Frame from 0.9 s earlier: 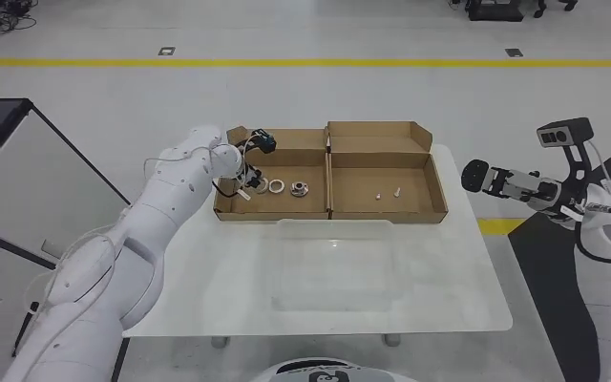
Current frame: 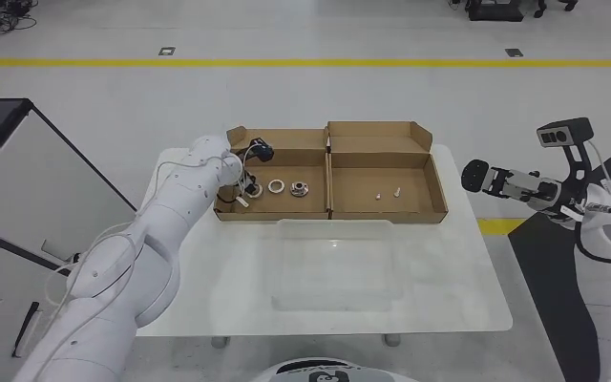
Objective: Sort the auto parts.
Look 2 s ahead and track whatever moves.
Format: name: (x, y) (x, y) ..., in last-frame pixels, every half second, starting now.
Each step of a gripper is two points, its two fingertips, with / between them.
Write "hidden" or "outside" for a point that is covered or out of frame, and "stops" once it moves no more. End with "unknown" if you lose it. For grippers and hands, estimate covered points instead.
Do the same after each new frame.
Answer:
robot's left gripper: (250, 187)/(250, 187) (239, 173)/(258, 191) (251, 140)/(282, 168) (255, 138)/(284, 177) (194, 150)/(224, 201)

